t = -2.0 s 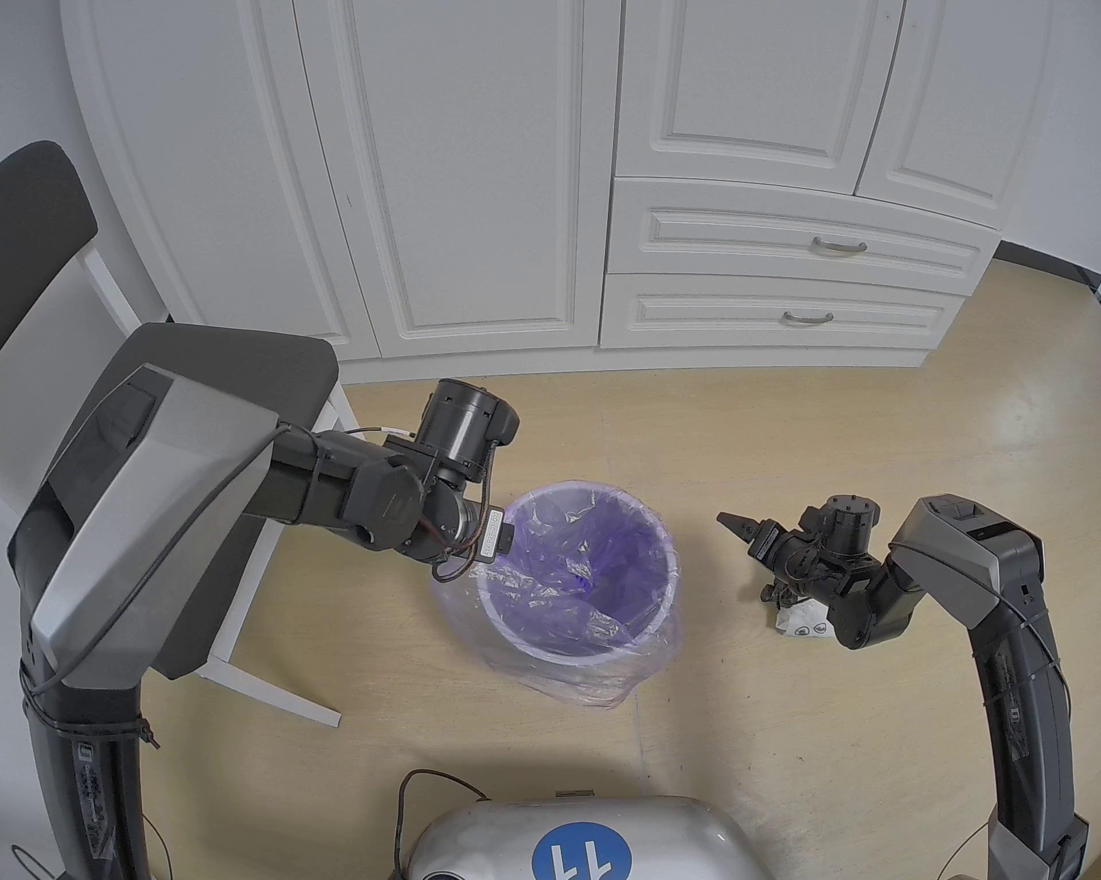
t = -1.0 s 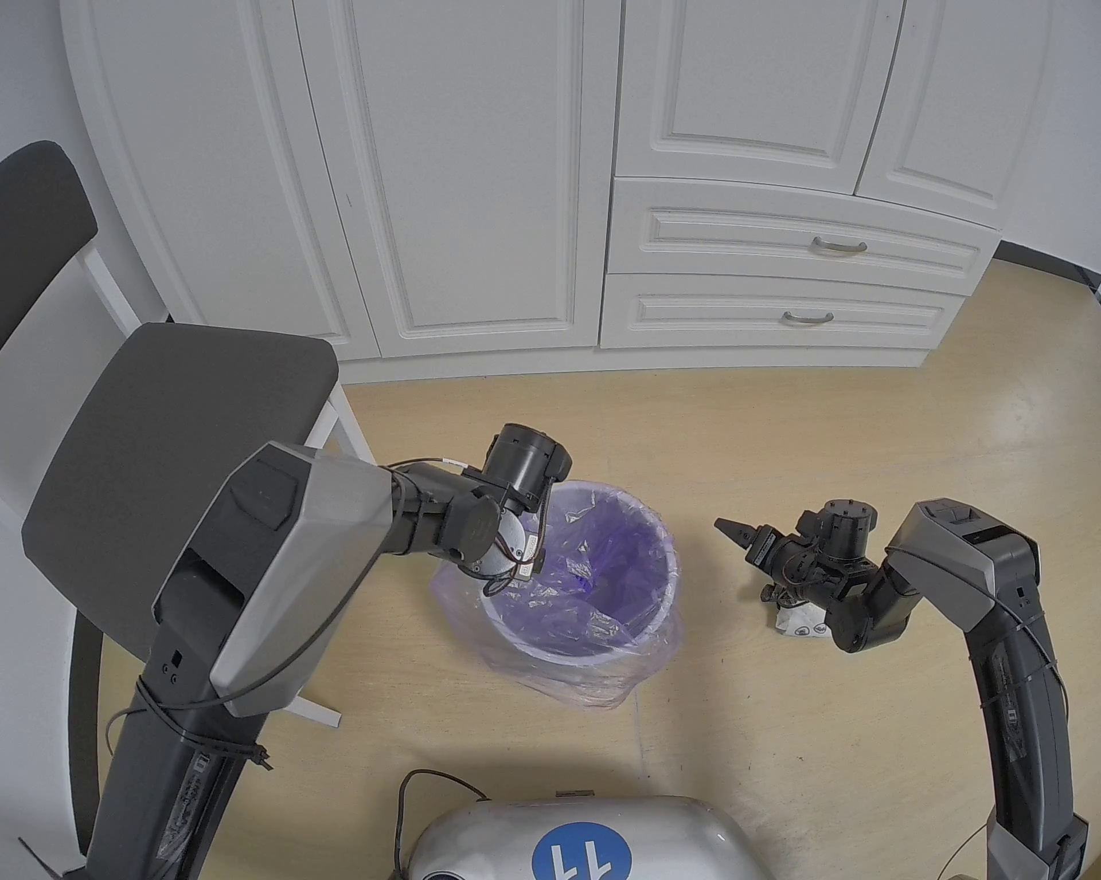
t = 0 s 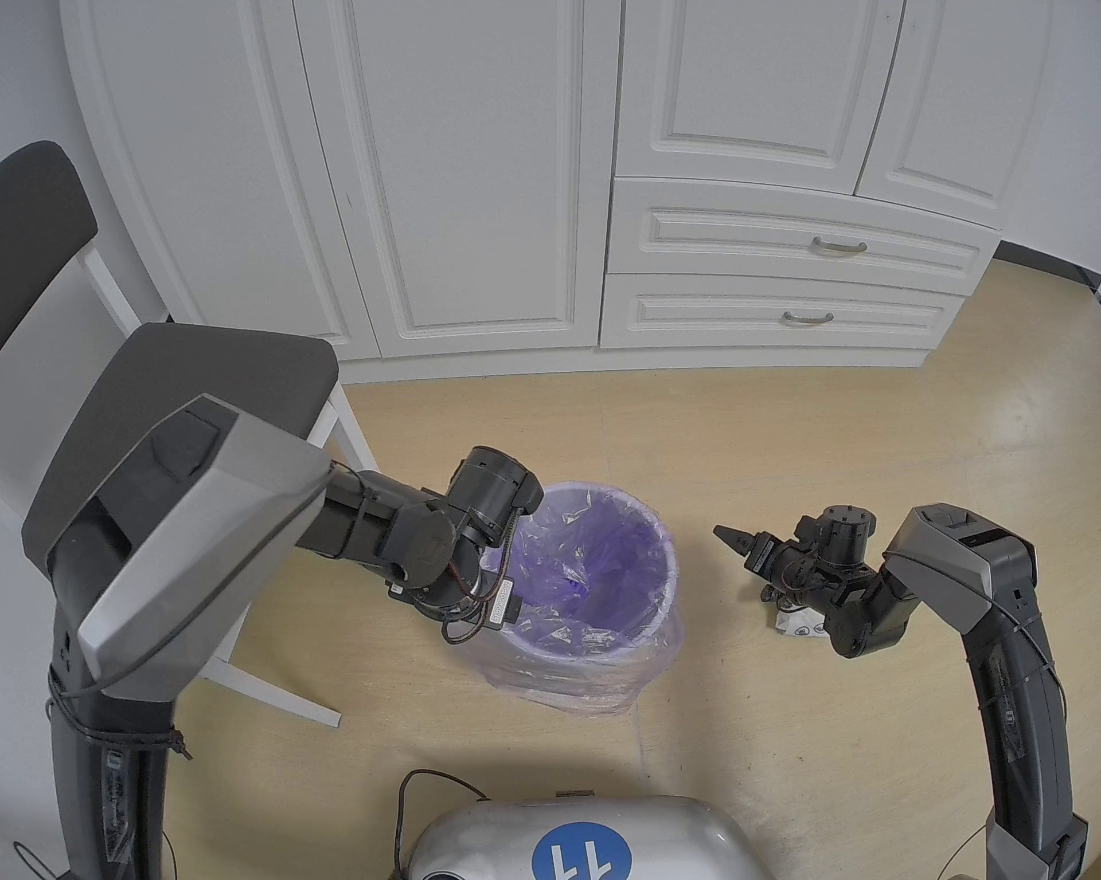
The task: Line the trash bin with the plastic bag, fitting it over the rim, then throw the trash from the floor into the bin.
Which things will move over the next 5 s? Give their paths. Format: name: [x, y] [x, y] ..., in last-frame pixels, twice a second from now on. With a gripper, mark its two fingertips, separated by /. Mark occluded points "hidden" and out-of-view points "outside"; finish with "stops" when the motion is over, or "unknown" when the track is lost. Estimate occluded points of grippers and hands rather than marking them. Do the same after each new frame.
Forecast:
purple trash bin: [576, 574] [576, 574] [576, 574] [590, 564] stops
translucent purple plastic bag: [571, 596] [573, 595] [569, 593] [581, 582] stops
robot's left gripper: [414, 591]/[498, 617] [395, 615]/[483, 641] [388, 607]/[467, 630] [409, 586]/[481, 601] [415, 595]/[481, 604] [394, 619]/[462, 633] [403, 536]/[491, 543] [467, 565]/[552, 569] [465, 580]/[546, 592] [465, 602]/[548, 620] [498, 595]/[584, 611]

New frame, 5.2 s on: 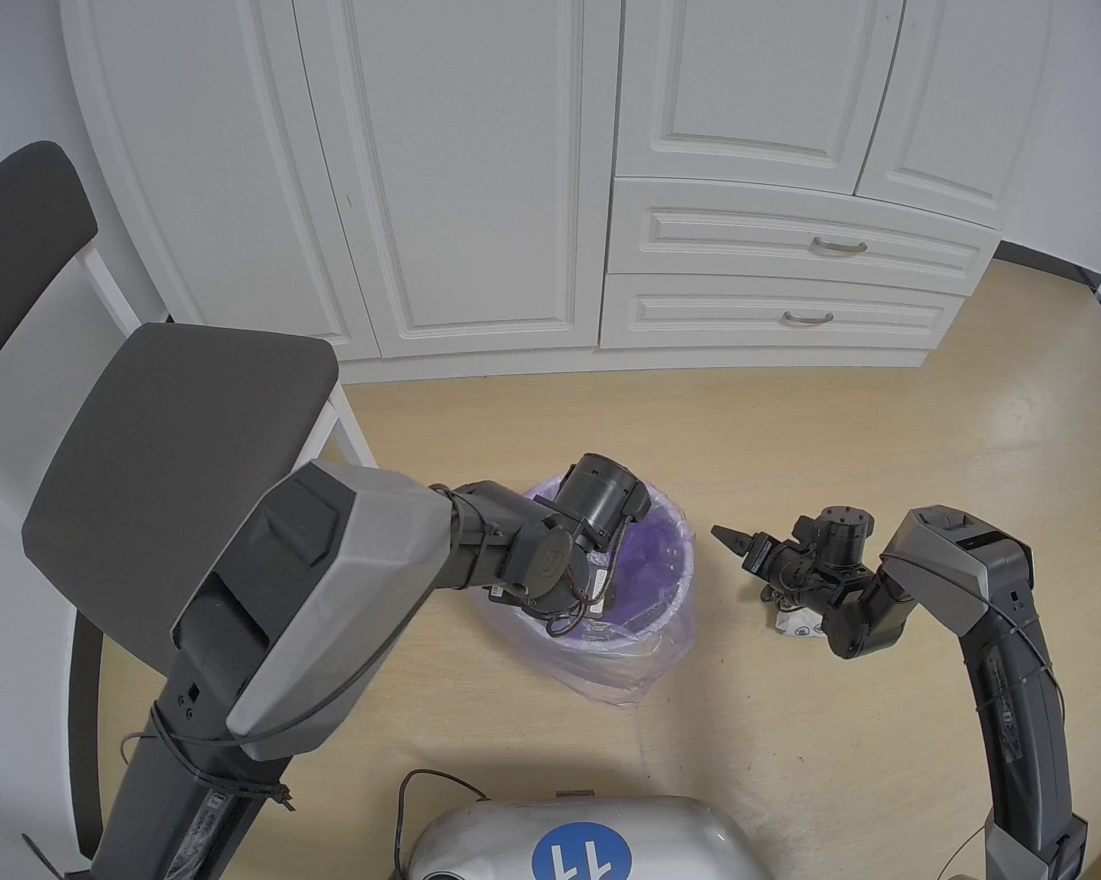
robot's left gripper: [505, 587]/[589, 602] [482, 596]/[561, 614] [479, 589]/[563, 606] [472, 544]/[560, 563] [449, 566]/[530, 585] [429, 582]/[511, 599] [436, 571]/[523, 581] [494, 609]/[579, 624] [482, 608]/[566, 625] [484, 596]/[569, 613] [492, 615]/[577, 635]

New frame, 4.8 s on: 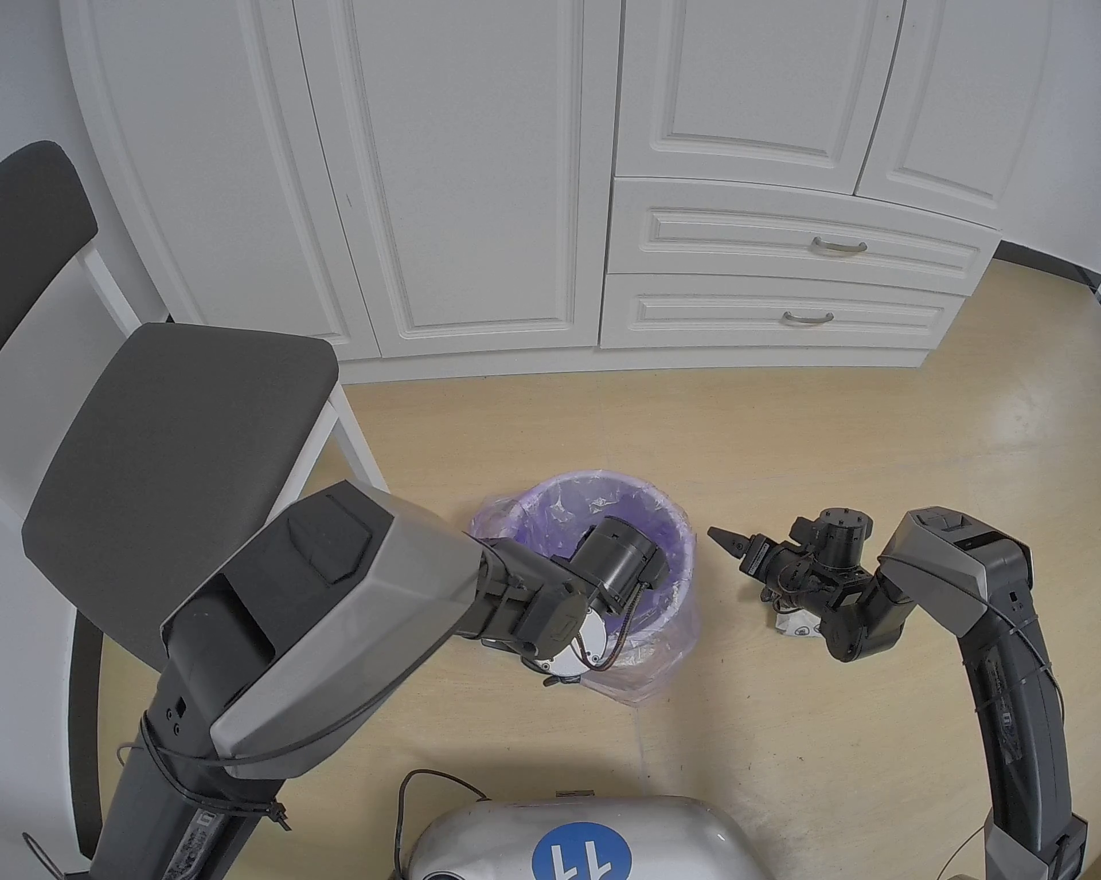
robot's left gripper: [489, 623]/[574, 644] [484, 586]/[571, 602] [414, 580]/[501, 591] [400, 569]/[479, 571] [408, 585]/[482, 585] [397, 587]/[473, 587] [387, 573]/[467, 573] [379, 582]/[468, 583] [372, 595]/[466, 590] [357, 599]/[452, 595] [359, 594]/[454, 589]
robot's right gripper: [712, 532]/[751, 553] [712, 532]/[751, 553] [712, 532]/[751, 553] [713, 530]/[752, 551] [713, 530]/[752, 550] [714, 530]/[753, 551] [739, 499]/[781, 524] [812, 485]/[860, 494] [802, 522]/[850, 525] [788, 549]/[837, 548] [791, 565]/[826, 565]

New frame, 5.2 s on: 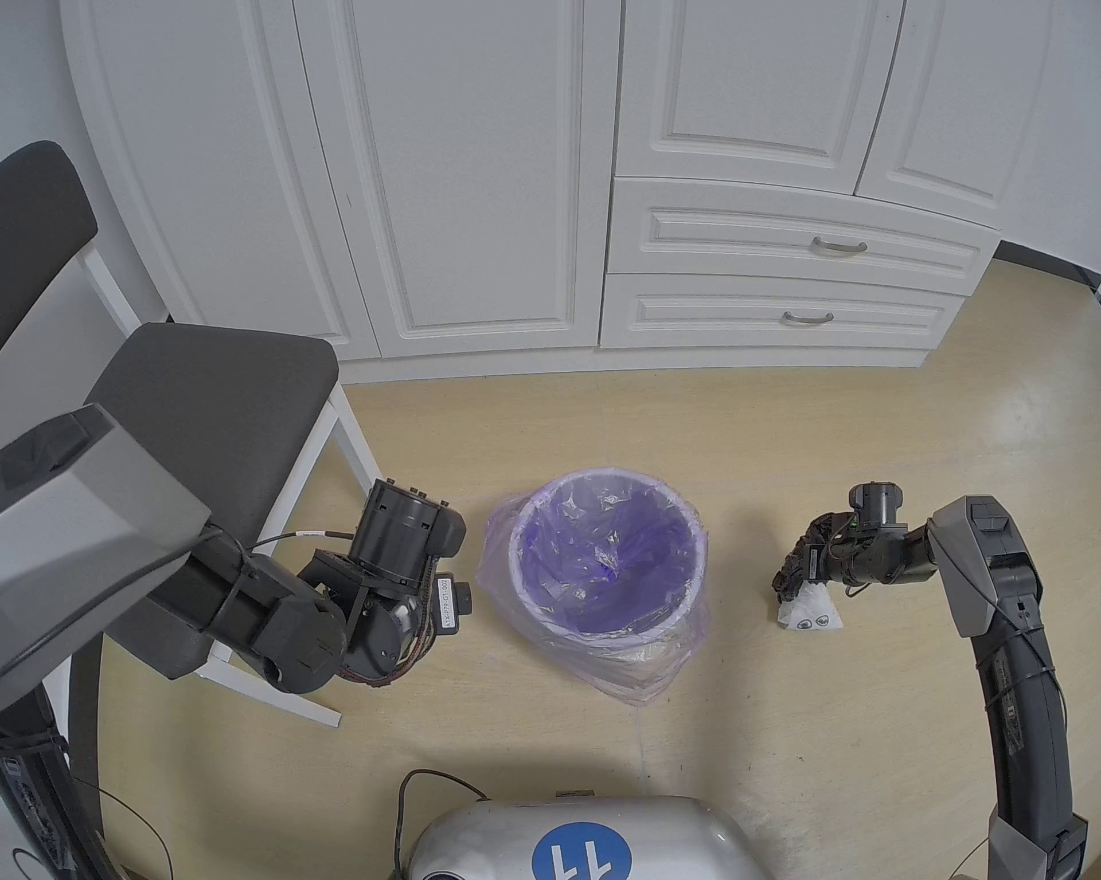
crumpled black plastic: [809, 555] [806, 504] [795, 438] [740, 399] [648, 452] [618, 504] [608, 534] [606, 537] [607, 526] [603, 531] [597, 537]
white printed wrapper: [809, 602] [804, 554] [787, 493] [722, 461] [632, 514] [601, 557] [591, 581] [591, 581] [594, 565] stops
robot's left gripper: [361, 599]/[454, 595] [360, 607]/[451, 605] [354, 610]/[445, 610] [347, 609]/[438, 610] [342, 607]/[433, 607] [341, 605]/[432, 606] [339, 604]/[429, 605] [337, 603]/[428, 603] stops
robot's right gripper: [806, 563]/[811, 563] [804, 520]/[808, 520] [800, 445]/[804, 445] [732, 395]/[737, 395] [641, 456]/[646, 455] [606, 517]/[611, 515] [600, 547]/[605, 546] [600, 546]/[605, 544] [601, 531]/[607, 529] [599, 534]/[605, 531] [595, 540]/[600, 538]

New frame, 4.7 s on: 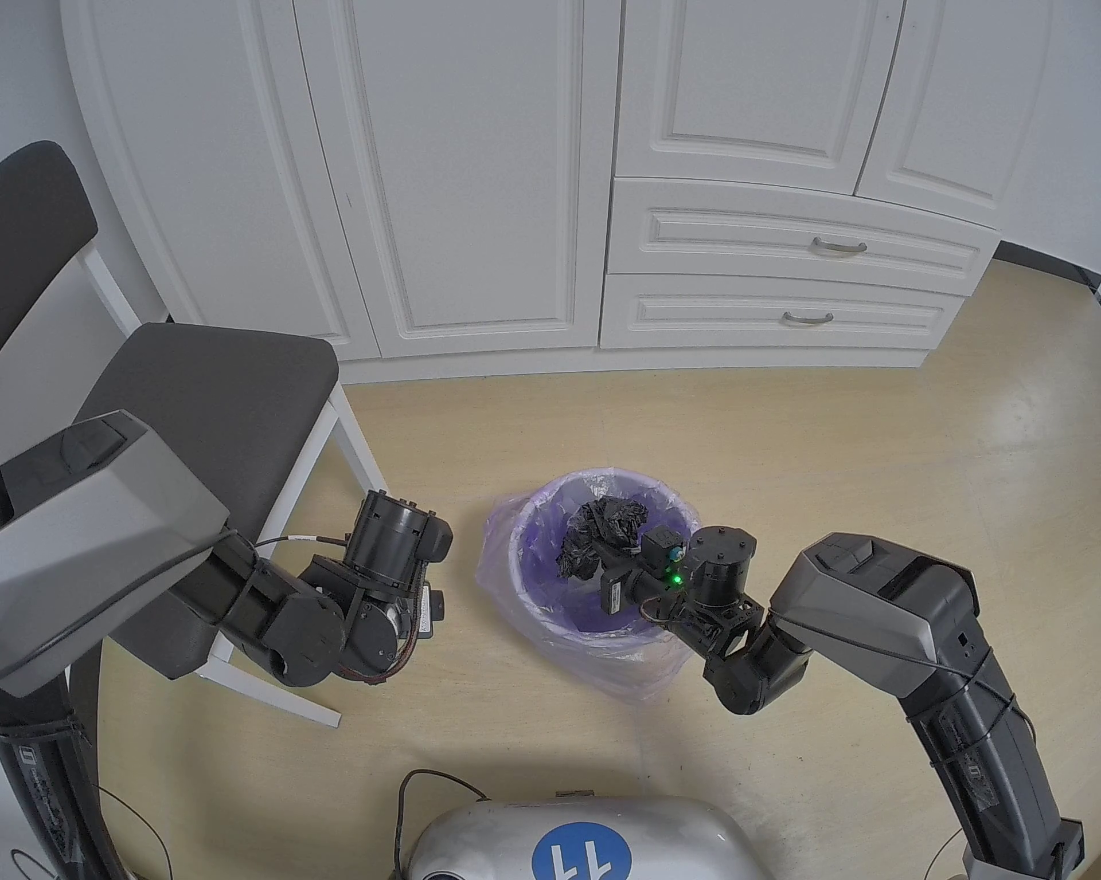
crumpled black plastic: [600, 536] [595, 538] [595, 564] [595, 590] stops
white printed wrapper: [592, 565] [592, 569] [600, 581] [609, 592] stops
robot's left gripper: [332, 601]/[423, 601] [331, 600]/[421, 600] [331, 600]/[421, 600] [332, 601]/[422, 601] [356, 611]/[447, 613] [405, 598]/[489, 598] [403, 559]/[480, 553] [412, 570]/[484, 563] [404, 562]/[477, 554] [407, 572]/[479, 565] [408, 581]/[479, 575]
robot's right gripper: [596, 541]/[601, 538] [589, 543]/[607, 534] [568, 547]/[634, 516] [575, 533]/[643, 503] [647, 483]/[716, 460] [718, 463]/[781, 449] [738, 446]/[800, 436] [733, 457]/[794, 446] [729, 519]/[787, 500] [710, 590]/[763, 563] [696, 597]/[749, 574]

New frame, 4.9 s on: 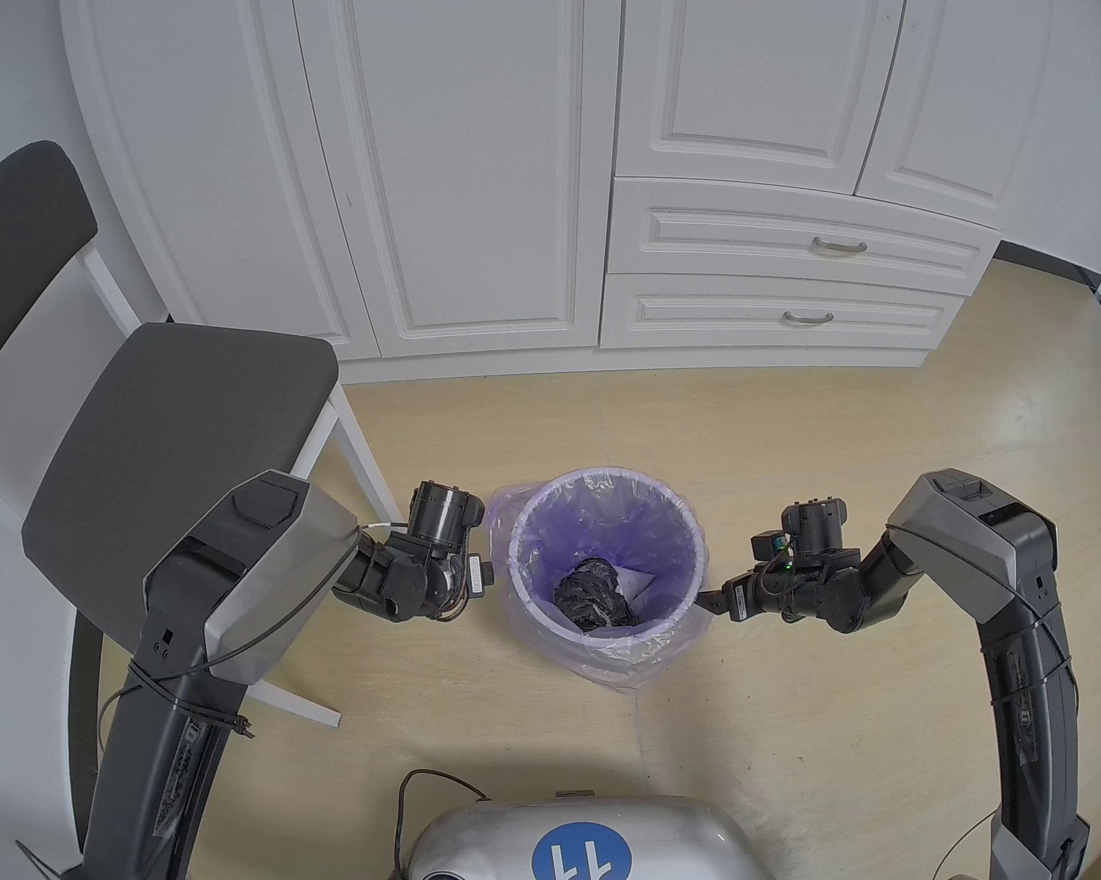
robot's left gripper: [410, 582]/[481, 576] [395, 567]/[469, 562] [391, 538]/[470, 536] [407, 508]/[490, 507] [417, 468]/[507, 465] [367, 401]/[466, 391] [229, 344]/[330, 326] [75, 365]/[166, 338] outside/[60, 424] outside outside
robot's right gripper: [696, 596]/[750, 574] [706, 586]/[760, 564] [726, 558]/[781, 539] [734, 545]/[789, 526] [744, 510]/[800, 491] [753, 479]/[812, 461] [798, 440]/[859, 427] [841, 458]/[905, 446] [897, 509]/[959, 488] [942, 537]/[999, 507] [1024, 572]/[1068, 530]

